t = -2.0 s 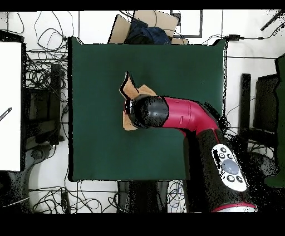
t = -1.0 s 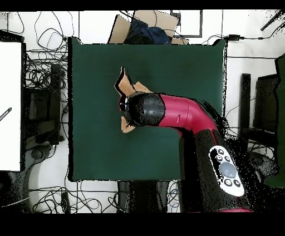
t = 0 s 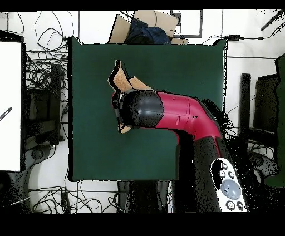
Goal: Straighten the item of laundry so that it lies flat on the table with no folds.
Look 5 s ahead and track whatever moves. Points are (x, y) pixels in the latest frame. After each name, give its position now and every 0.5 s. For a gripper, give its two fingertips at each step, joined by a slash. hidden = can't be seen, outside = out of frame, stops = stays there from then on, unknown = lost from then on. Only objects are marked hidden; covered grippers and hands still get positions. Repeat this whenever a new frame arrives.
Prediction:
orange towel: (132, 99) (145, 100) (154, 102) (155, 107) (155, 108) (155, 110) stops
gripper: (131, 98)/(131, 98) (147, 97)/(147, 97) (158, 102)/(158, 102) (157, 104)/(157, 104) (156, 106)/(156, 106) (150, 104)/(159, 106) (150, 104)/(159, 105) (147, 98)/(156, 99) (144, 103)/(153, 104) (145, 106)/(154, 107) (151, 103)/(160, 104)

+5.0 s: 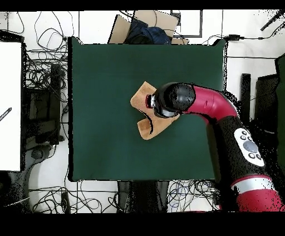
gripper: (151, 103)/(160, 104) (157, 98)/(166, 98) (160, 96)/(169, 96) (163, 97)/(172, 98) (164, 98)/(172, 98) (164, 98)/(173, 99) (167, 96)/(176, 97) (169, 93)/(177, 94) (167, 90)/(176, 91) (171, 91)/(180, 92) (183, 91)/(191, 93)

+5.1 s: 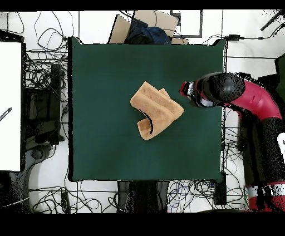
gripper: (184, 91)/(193, 93) (178, 96)/(186, 97) (174, 101)/(183, 101) (171, 103)/(179, 104) (167, 106)/(176, 107) (166, 107)/(174, 108) (167, 107)/(175, 108) (167, 108)/(175, 108) (163, 111)/(171, 112) (162, 114)/(169, 115) (167, 113)/(167, 113)

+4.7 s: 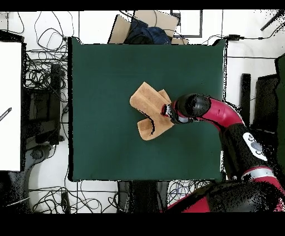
gripper: (162, 114)/(169, 114) (167, 113)/(167, 113) (166, 113)/(169, 113) (164, 112)/(171, 113) (168, 110)/(175, 111) (166, 111)/(173, 112) (166, 110)/(173, 111) (166, 110)/(173, 111) (168, 110)/(173, 110) (171, 109)/(171, 109) (171, 109)/(171, 109)

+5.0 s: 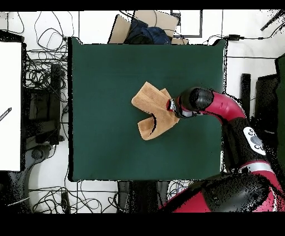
orange towel: (157, 110) (155, 110) (153, 112) (148, 110) (144, 105) (141, 101) stops
gripper: (171, 109)/(171, 109) (170, 109)/(170, 109) (168, 112)/(168, 112) (160, 109)/(161, 109) (149, 103)/(149, 103) (136, 99)/(146, 98) (135, 99)/(145, 97) (139, 101)/(149, 100) (142, 107)/(151, 106) (142, 112)/(150, 112) (141, 113)/(149, 113)

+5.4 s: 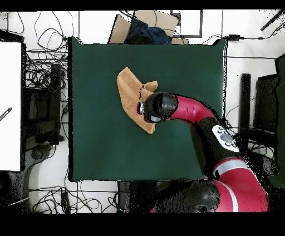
gripper: (140, 111)/(148, 111) (141, 109)/(149, 109) (145, 109)/(145, 109) (145, 108)/(145, 108) (147, 107)/(147, 107) (148, 105)/(148, 105) (143, 105)/(152, 105) (144, 105)/(153, 105) (143, 110)/(151, 111) (143, 109)/(151, 110) (146, 101)/(154, 101)

